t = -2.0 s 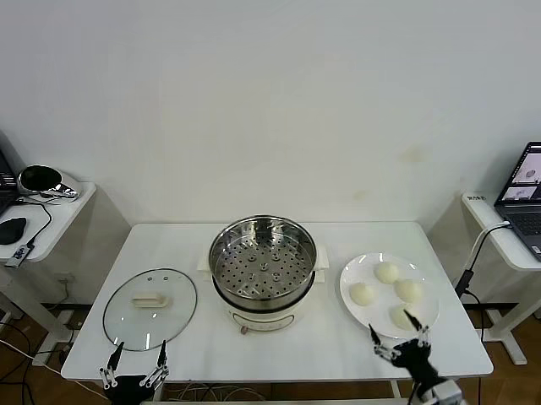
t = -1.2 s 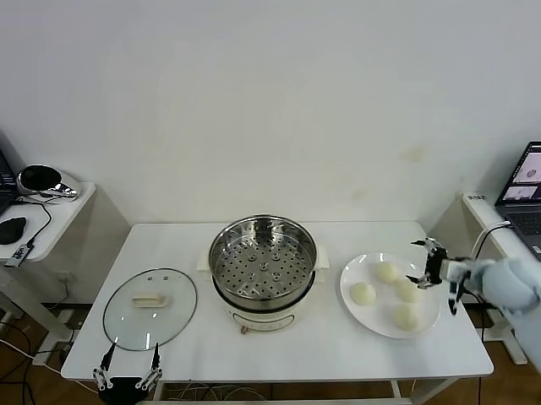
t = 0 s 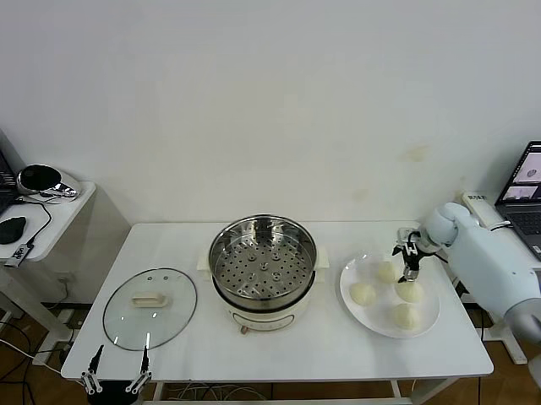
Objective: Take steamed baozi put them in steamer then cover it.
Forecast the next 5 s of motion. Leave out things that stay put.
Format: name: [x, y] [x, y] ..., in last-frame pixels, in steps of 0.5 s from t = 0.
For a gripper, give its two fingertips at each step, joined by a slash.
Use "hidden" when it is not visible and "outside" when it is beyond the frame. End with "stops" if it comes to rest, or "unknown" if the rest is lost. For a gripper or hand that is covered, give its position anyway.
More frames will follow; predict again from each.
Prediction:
white baozi: [387, 272] [387, 272] [388, 271] [391, 265] [367, 220] [303, 202] [280, 219] [261, 234] [262, 239] stops
robot's left gripper: [101, 344]/[146, 345] [100, 343]/[144, 344] [101, 344]/[145, 345] [100, 342]/[145, 343] [102, 334]/[147, 336] [92, 328]/[137, 329] [83, 330]/[129, 330] [80, 329]/[126, 329] [80, 329]/[127, 328] [76, 325]/[124, 325] [80, 320]/[128, 321]
robot's right gripper: [392, 259]/[396, 285] [387, 259]/[391, 282] [389, 263]/[392, 281] [389, 243]/[392, 261] [345, 194]/[351, 215] [275, 203]/[288, 222] [251, 223]/[271, 235] [254, 232]/[275, 240] [249, 233]/[278, 243] [287, 203]/[310, 227] [362, 231]/[376, 261]

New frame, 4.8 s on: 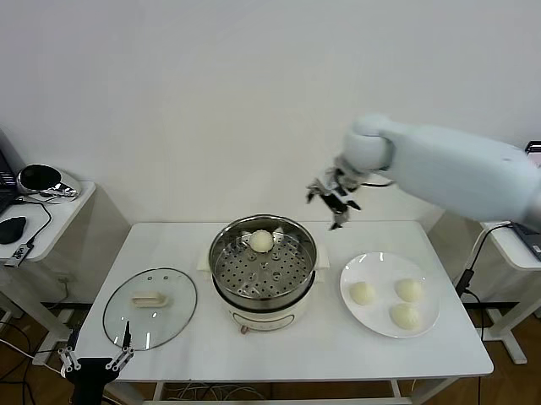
white baozi: [362, 293] [362, 293] [362, 293] [362, 293] [361, 290] [360, 267] [332, 231] [275, 234] [238, 254] [238, 260] [238, 260]
robot's right gripper: [341, 214]/[357, 243] [371, 255]/[383, 285] [368, 275]/[378, 304] [360, 281]/[369, 308] [360, 285]/[365, 303] [364, 249]/[368, 269] [316, 212]/[320, 234] [258, 231]/[260, 253] [238, 248]/[238, 269] [240, 243]/[238, 271] [283, 222]/[287, 252]

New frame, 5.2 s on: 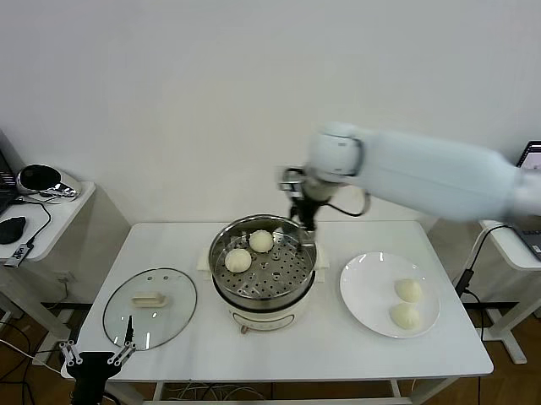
white baozi: [405, 316] [405, 316] [405, 316] [405, 316] [405, 315] [402, 306] [370, 265] [324, 236] [294, 254] [264, 272] [258, 277]
robot's left gripper: [82, 314]/[130, 315] [84, 320]/[131, 322] [84, 325]/[131, 327] [81, 326]/[128, 327] [80, 326]/[127, 328] [80, 326]/[127, 327] [79, 322]/[127, 323] [74, 317]/[122, 318] stops
robot's right gripper: [321, 227]/[329, 258] [388, 267]/[401, 299] [412, 297]/[425, 328] [409, 301]/[419, 332] [402, 305]/[410, 330] [399, 301]/[405, 321] [362, 236]/[368, 257] [281, 230]/[294, 250] [251, 261]/[272, 274] [247, 274]/[270, 283] [244, 265]/[277, 276]

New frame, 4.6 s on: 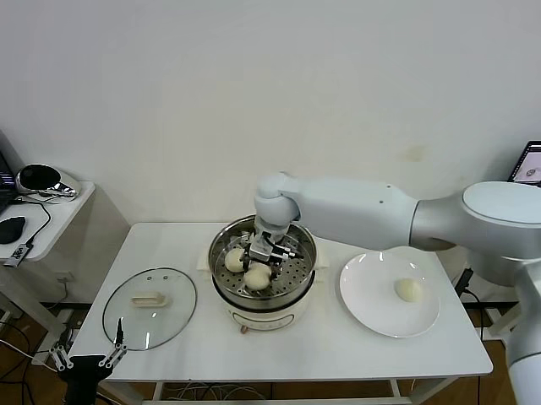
white baozi: [409, 289] [409, 289] [409, 289] [409, 289] [409, 289] [409, 289] [409, 289] [399, 265] [344, 247] [291, 236] [282, 251]
robot's left gripper: [70, 319]/[119, 318] [71, 316]/[120, 315] [76, 311]/[124, 312] [81, 313]/[128, 315] [79, 316]/[126, 317] [75, 317]/[122, 318] [75, 319]/[122, 319] [74, 317]/[121, 317] [74, 317]/[120, 315] [67, 318]/[113, 314] [65, 318]/[112, 312]
robot's right gripper: [246, 275]/[272, 284] [248, 258]/[281, 270] [319, 227]/[340, 255] [391, 246]/[403, 276] [418, 267]/[427, 296] [410, 275]/[416, 303] [406, 281]/[410, 302] [400, 259]/[404, 279] [337, 214]/[341, 238] [287, 230]/[289, 253] [285, 243]/[286, 266]

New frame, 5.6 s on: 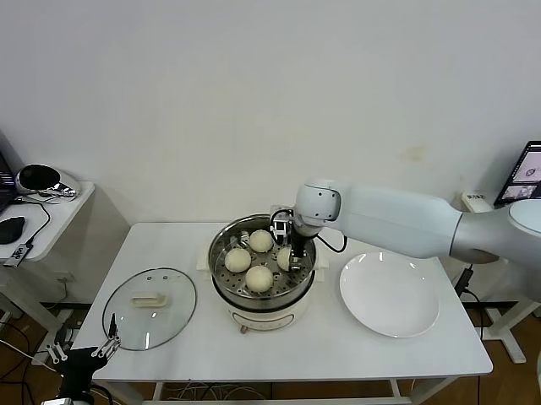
glass lid with cream handle: [150, 309] [150, 309] [150, 309] [150, 309] [150, 309] [150, 309] [150, 309] [150, 309] [150, 309] [141, 304] [119, 293]
robot's left gripper: [66, 318]/[112, 313] [66, 315]/[113, 310] [72, 315]/[118, 309] [63, 307]/[109, 311] [90, 293]/[110, 312] [124, 286]/[132, 305] [142, 278]/[147, 297] [142, 272]/[147, 291] [145, 278]/[147, 288] [142, 282]/[143, 284] [113, 266]/[114, 268]
robot's right gripper: [291, 245]/[291, 271] [291, 227]/[287, 257] [293, 204]/[274, 232] [371, 210]/[339, 225] [456, 256]/[416, 258] [481, 279]/[438, 278] [490, 287]/[446, 285] [489, 291]/[445, 289] [485, 293]/[441, 291] [480, 291]/[437, 290] [473, 289]/[431, 289]

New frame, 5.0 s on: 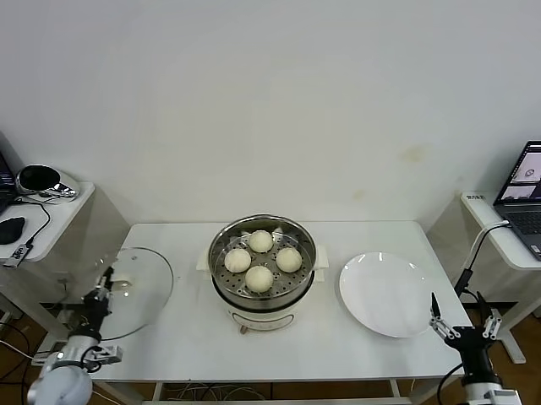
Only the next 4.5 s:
glass lid with cream handle: [119, 293] [140, 263] [186, 253] [238, 250] [259, 252] [261, 255] stops
robot's left gripper: [113, 266]/[114, 268] [115, 228]/[116, 230] [183, 215]/[184, 217] [235, 215]/[236, 217] [256, 218]/[256, 221] [257, 223]/[257, 225] [260, 222]/[260, 227] [257, 221]/[263, 240] [200, 245]/[229, 266] [140, 312]/[181, 315]
robot's right gripper: [473, 289]/[431, 289] [461, 288]/[419, 290] [448, 288]/[407, 291] [445, 288]/[404, 291] [442, 291]/[402, 294] [441, 293]/[401, 297] [439, 294]/[399, 299] [433, 296]/[394, 301] [423, 298]/[385, 304] [402, 312]/[367, 320]

